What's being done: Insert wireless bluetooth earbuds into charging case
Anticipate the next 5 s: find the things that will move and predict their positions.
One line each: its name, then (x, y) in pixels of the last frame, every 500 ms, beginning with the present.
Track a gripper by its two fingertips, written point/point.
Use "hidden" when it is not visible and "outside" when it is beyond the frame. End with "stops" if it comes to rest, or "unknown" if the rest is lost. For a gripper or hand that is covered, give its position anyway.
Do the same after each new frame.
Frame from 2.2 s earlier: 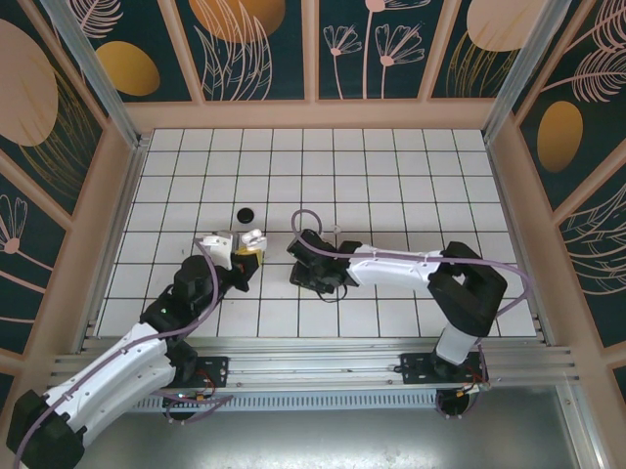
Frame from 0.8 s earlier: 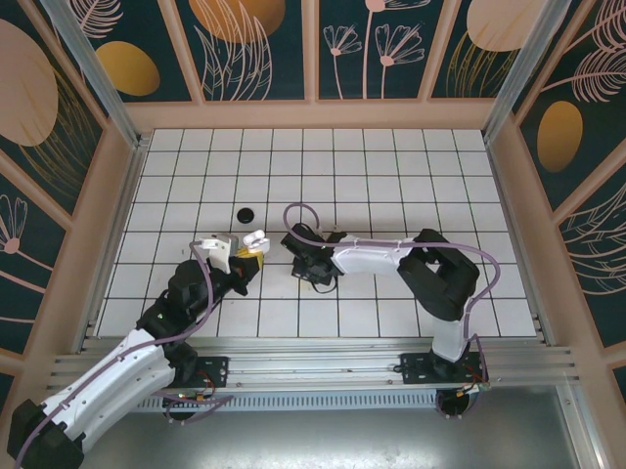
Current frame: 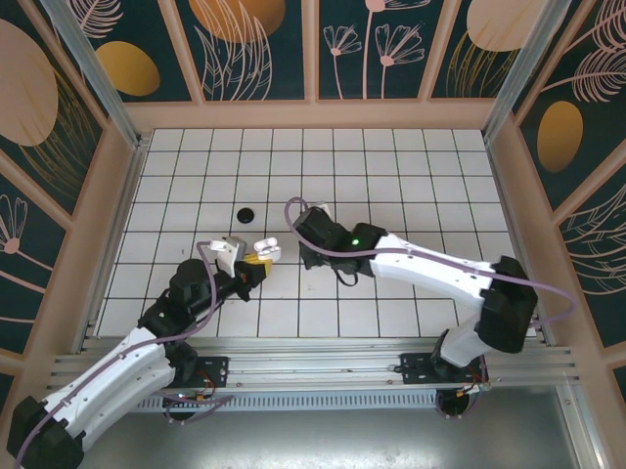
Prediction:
white charging case: (268, 250) (278, 249) (281, 247) hidden hidden (280, 246) (280, 246) (279, 246) (279, 248) (279, 251) hidden
robot's left gripper: (264, 258)/(266, 259) (277, 257)/(278, 258) (279, 252)/(280, 254) (279, 252)/(280, 253) (276, 253)/(277, 254) (276, 254)/(277, 255) (275, 254)/(276, 256) (275, 255)/(276, 256) (275, 257)/(276, 258) stops
robot's right gripper: (313, 243)/(314, 242) (300, 234)/(300, 234) (286, 236)/(286, 235) (280, 240)/(280, 240) (278, 245)/(278, 245) (278, 248)/(278, 247) (279, 251)/(281, 249) (280, 252)/(281, 249) (280, 252)/(281, 250) (281, 256)/(282, 253) (280, 259)/(282, 250)

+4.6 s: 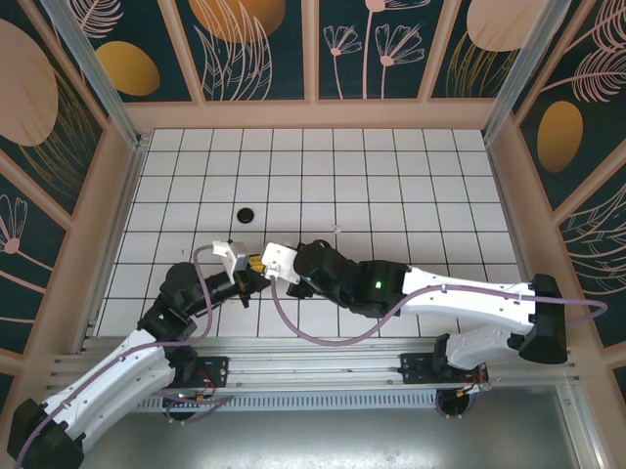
white charging case: (279, 251) hidden hidden (273, 248) (273, 247) (273, 247) (273, 247) (271, 243) stops
robot's left gripper: (276, 261)/(277, 262) (275, 262)/(276, 263) (275, 261)/(276, 263) (272, 255)/(273, 257) (272, 255)/(273, 257) (272, 255)/(273, 257) (272, 255)/(273, 257) (267, 250)/(268, 251) stops
robot's right gripper: (281, 257)/(282, 253) (280, 259)/(283, 250) (280, 264)/(285, 247) (288, 238)/(297, 221) (272, 249)/(275, 244) (269, 248)/(270, 246) (267, 246)/(268, 243) (287, 202)/(298, 195) (340, 222)/(348, 224) (334, 207)/(334, 207) (335, 214)/(335, 214)

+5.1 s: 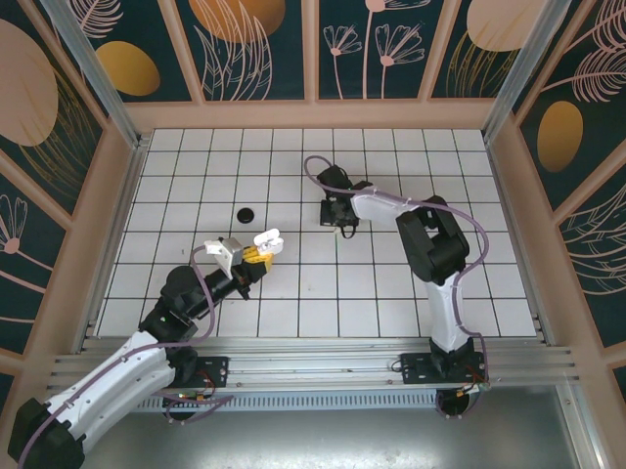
white earbud: (336, 230) hidden hidden hidden hidden hidden hidden (335, 249) hidden hidden hidden
robot's right gripper: (334, 217)/(334, 217) (324, 247)/(324, 247) (335, 239)/(345, 242) (329, 240)/(337, 245) (332, 240)/(338, 244) (335, 236)/(337, 237) (347, 231)/(347, 231) (339, 220)/(339, 220) (341, 245)/(350, 241) (339, 250)/(353, 246) (332, 249)/(346, 244)

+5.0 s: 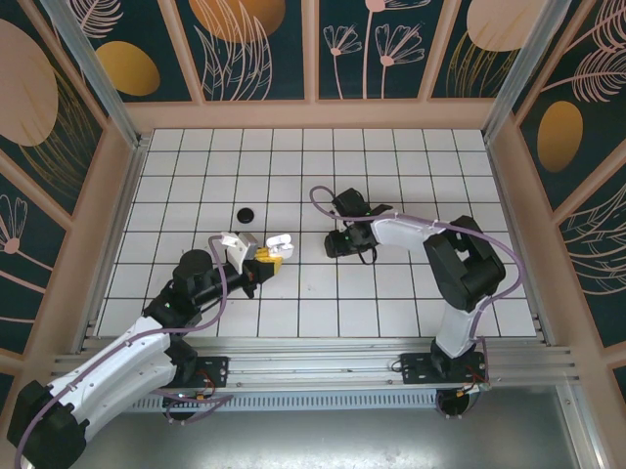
robot's right gripper: (332, 249)/(346, 244) (335, 249)/(344, 246) (338, 248)/(342, 247) (327, 215)/(334, 214) (304, 213)/(311, 211) (294, 220)/(302, 217) (289, 224)/(296, 221) (289, 229)/(296, 226) (287, 236)/(295, 232) (282, 234)/(297, 228) (291, 209)/(308, 206)

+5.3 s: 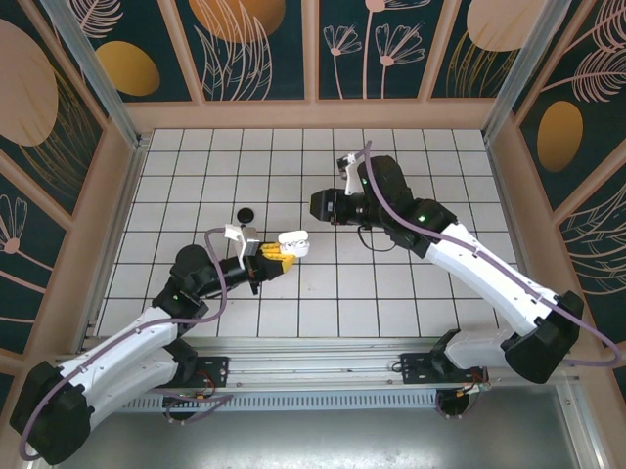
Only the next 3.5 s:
white charging case: (293, 244) (295, 239) (296, 234) (305, 239) (311, 244) stops
robot's left gripper: (290, 250)/(291, 252) (294, 245)/(295, 246) (292, 238)/(293, 239) (305, 244)/(306, 244) (300, 246)/(313, 247) (251, 200)/(285, 206) (174, 213)/(210, 207) (168, 224)/(203, 218)
robot's right gripper: (310, 201)/(320, 200) (299, 223)/(302, 222) (335, 218)/(343, 216) (377, 221)/(401, 223) (423, 210)/(458, 222) (438, 219)/(474, 228) (428, 213)/(462, 219) (430, 208)/(464, 214)

